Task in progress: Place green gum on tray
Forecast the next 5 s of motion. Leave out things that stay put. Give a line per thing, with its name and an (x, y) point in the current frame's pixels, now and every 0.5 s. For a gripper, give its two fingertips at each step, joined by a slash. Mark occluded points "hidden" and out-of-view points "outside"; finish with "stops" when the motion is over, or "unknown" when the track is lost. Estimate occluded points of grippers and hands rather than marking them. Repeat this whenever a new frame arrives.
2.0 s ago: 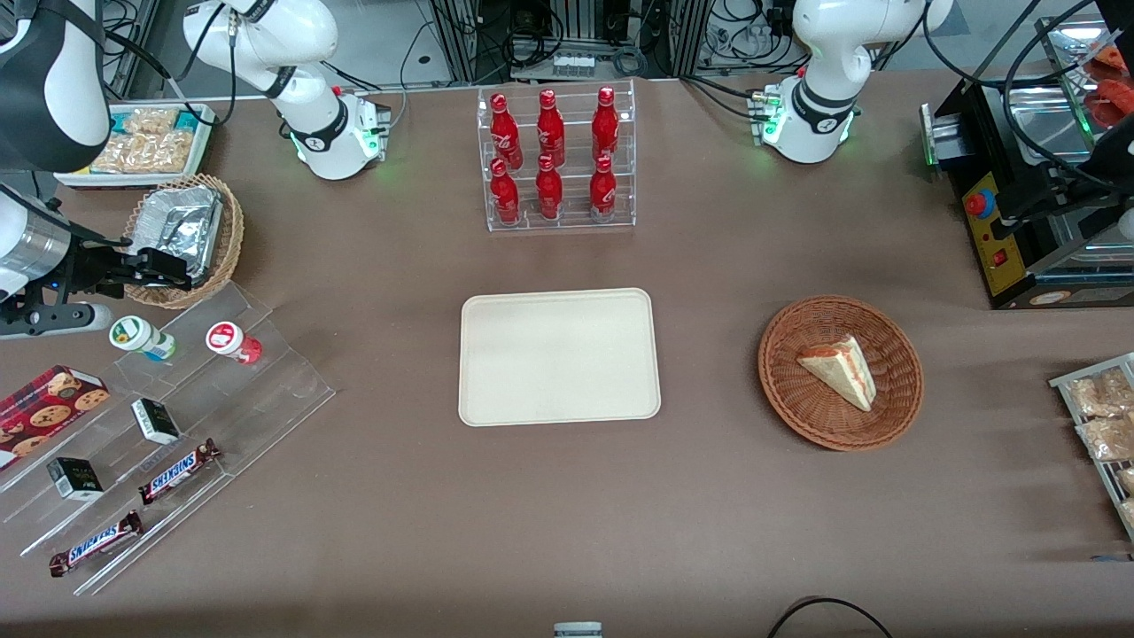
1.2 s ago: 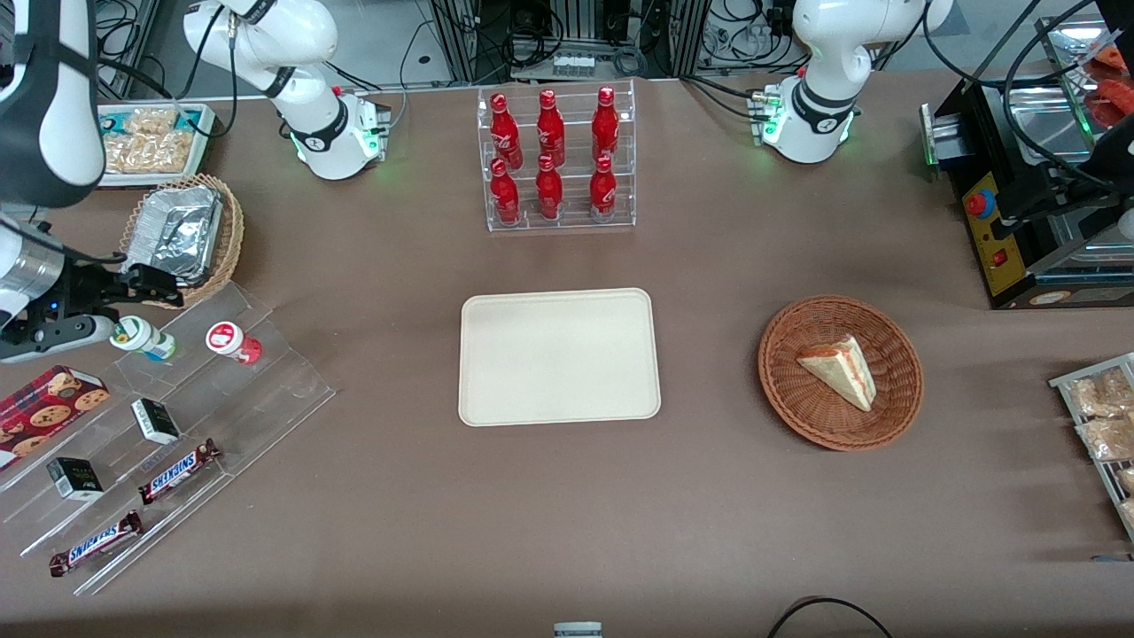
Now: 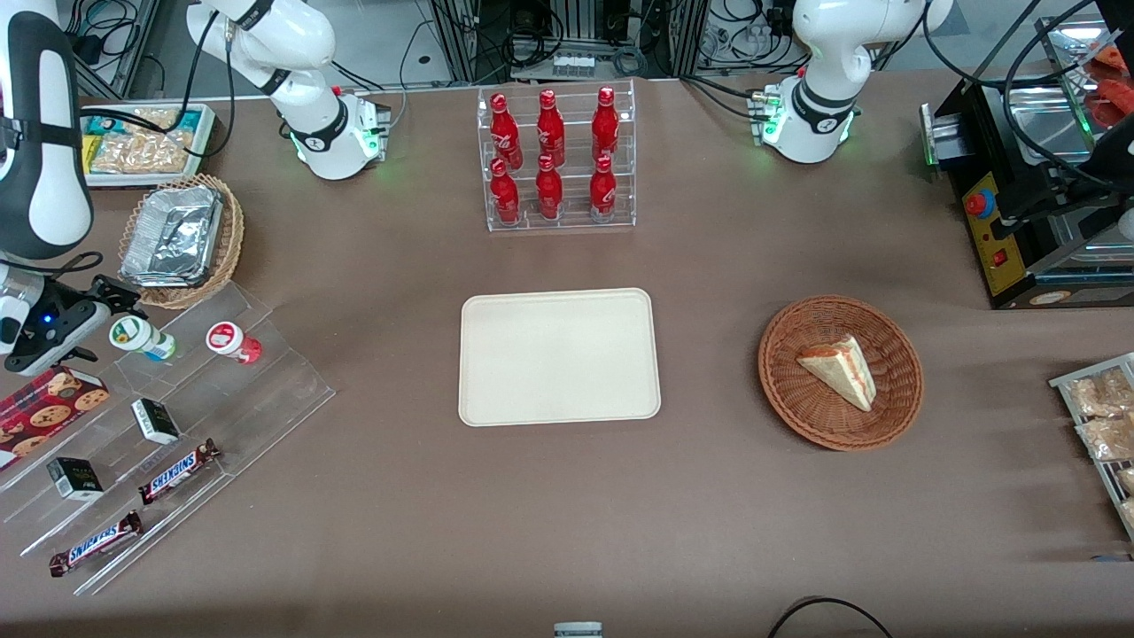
green and white gum bottle: (142, 337) (142, 337) (142, 337) (142, 337) (147, 337) (201, 328) (255, 315) hidden hidden hidden hidden
gripper: (96, 356)/(143, 318) (107, 351)/(153, 315) (118, 351)/(157, 320) (127, 349)/(156, 327) (124, 350)/(154, 326) (178, 337)/(207, 315) (276, 314)/(308, 297) (368, 296)/(400, 286) (451, 293)/(482, 288) (496, 306)/(526, 303) (528, 326)/(558, 324)

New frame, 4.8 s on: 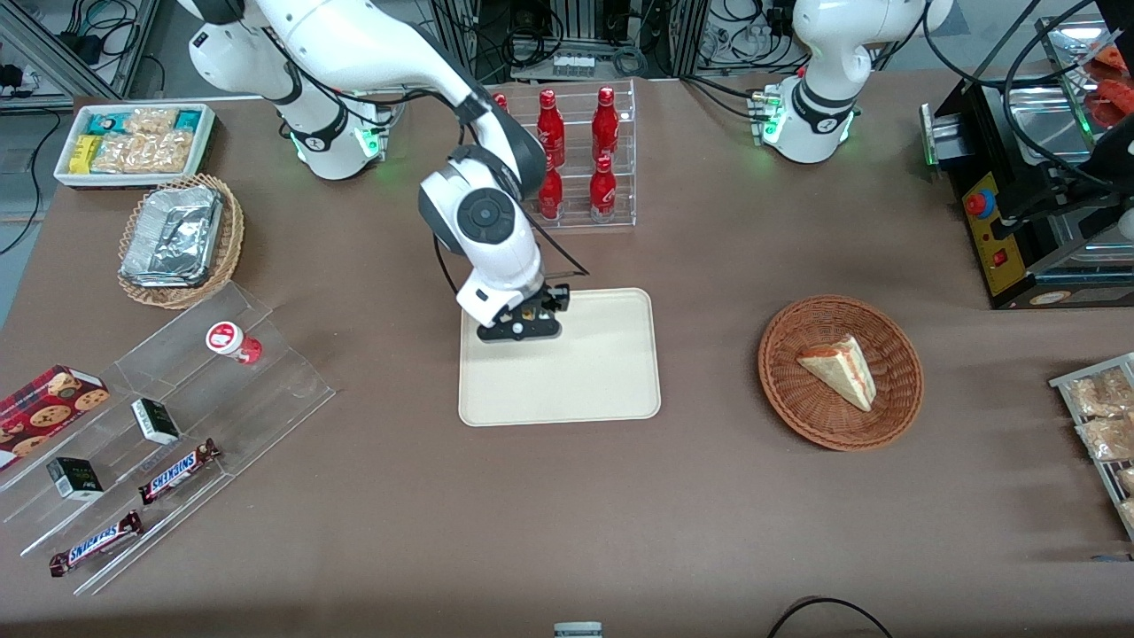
gripper: (521, 317)/(551, 314) (535, 341)/(564, 339) (537, 348)/(566, 347) (537, 349)/(566, 347) (530, 349)/(576, 347) (532, 350)/(579, 347) (506, 339)/(555, 331) (446, 321)/(498, 308) (376, 315)/(429, 297) (281, 329)/(337, 318) (192, 315)/(251, 303)

